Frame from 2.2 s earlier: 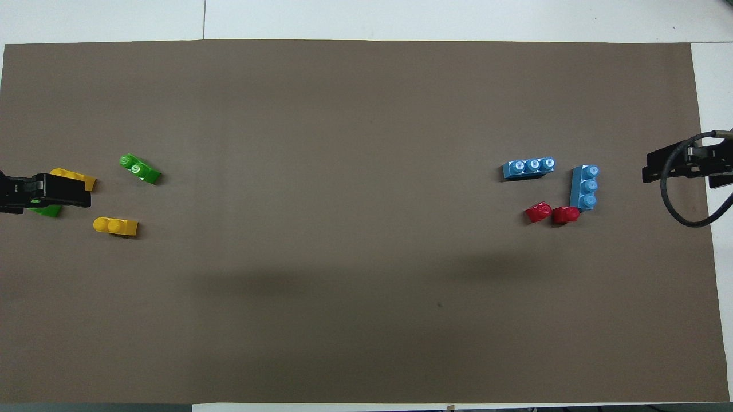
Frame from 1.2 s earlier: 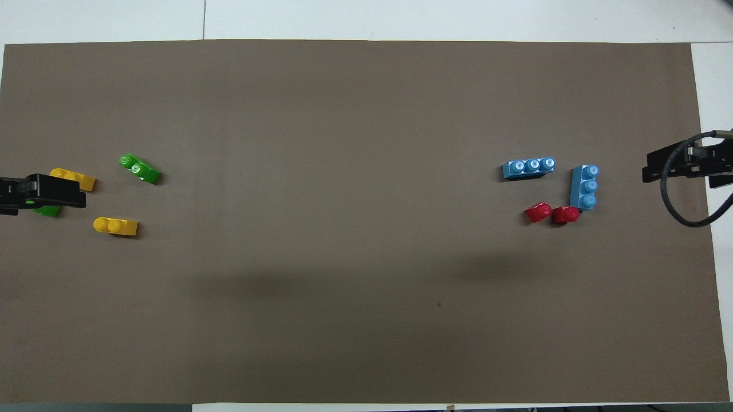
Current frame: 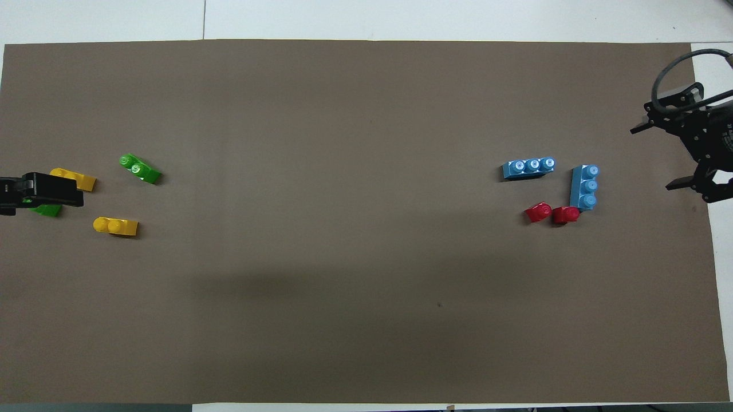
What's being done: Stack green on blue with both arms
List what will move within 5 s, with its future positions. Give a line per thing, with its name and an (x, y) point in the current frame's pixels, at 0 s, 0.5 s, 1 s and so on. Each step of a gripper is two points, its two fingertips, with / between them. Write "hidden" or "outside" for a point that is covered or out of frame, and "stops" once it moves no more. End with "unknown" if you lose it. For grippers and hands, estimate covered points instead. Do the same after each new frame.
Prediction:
robot's left gripper: (72, 197)/(9, 209) (66, 202)/(5, 221) (73, 204)/(15, 232) (85, 193)/(38, 231) (106, 176)/(68, 213) (119, 169)/(86, 206) (123, 159)/(95, 196) (127, 146)/(104, 183) (134, 139)/(113, 175) (140, 145)/(118, 179) (140, 147)/(118, 181)
robot's right gripper: (644, 175)/(628, 119) (619, 161)/(609, 110) (602, 161)/(592, 115) (584, 165)/(575, 122) (566, 169)/(560, 128) (561, 178)/(555, 138) (556, 180)/(550, 140) (547, 179)/(542, 140) (547, 182)/(541, 143) (542, 180)/(538, 148) (542, 178)/(539, 154)

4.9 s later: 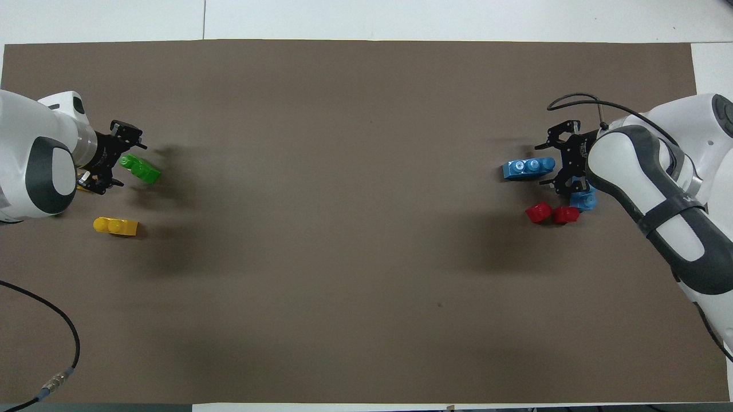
green toy brick: (140, 169) (139, 170) (139, 170) (136, 170) (126, 166) (177, 178) (237, 191) (293, 204) (327, 213) (337, 215) hidden
blue toy brick: (528, 168) (526, 165) (524, 161) (483, 157) (411, 174) (388, 189) (373, 203) (360, 215) stops
robot's left gripper: (139, 147)/(118, 181) (140, 150)/(121, 180) (137, 159)/(129, 170) (138, 157)/(130, 169) (124, 154)/(116, 167) (149, 154)/(143, 170) (224, 173)/(221, 190) (287, 196)/(287, 213) (320, 207)/(322, 223) (329, 207)/(331, 223) (338, 207)/(340, 222)
robot's right gripper: (543, 178)/(539, 153) (539, 173)/(537, 159) (535, 167)/(532, 152) (487, 161)/(485, 145) (423, 180)/(421, 164) (385, 201)/(385, 185) (370, 217)/(370, 202) (371, 223)/(371, 208) stops

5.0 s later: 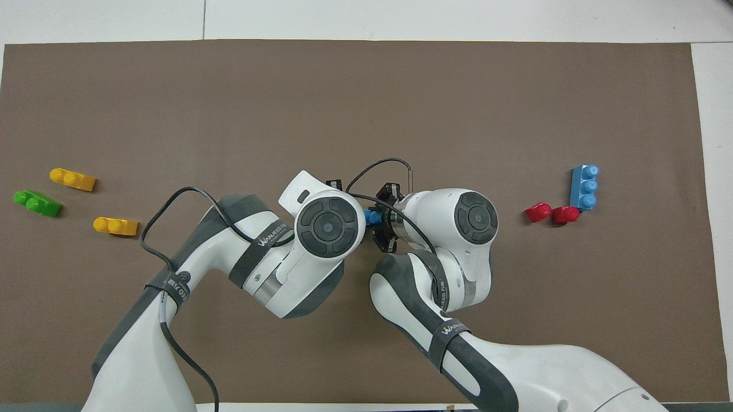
robot's left gripper: (338, 207)/(340, 222) (342, 208)/(343, 223) (342, 208)/(344, 223) (342, 207)/(344, 222) (339, 194)/(342, 234) (316, 183)/(319, 228) (298, 180)/(299, 226) (264, 177)/(260, 226) (184, 170)/(165, 222) (106, 177)/(67, 224) (78, 190)/(21, 215)
robot's right gripper: (371, 224)/(372, 210) (371, 224)/(372, 210) (371, 224)/(372, 210) (371, 224)/(372, 210) (375, 233)/(378, 204) (385, 230)/(390, 193) (442, 216)/(435, 175) (537, 198)/(507, 164) (624, 171)/(573, 154) (680, 187)/(618, 186) (698, 195)/(636, 192)

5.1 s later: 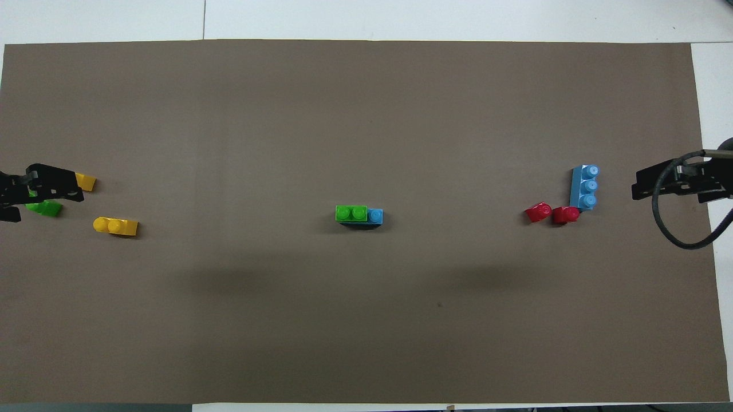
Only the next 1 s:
robot's left gripper: (75, 194)/(16, 214) (82, 190)/(20, 200) (85, 190)/(24, 199)

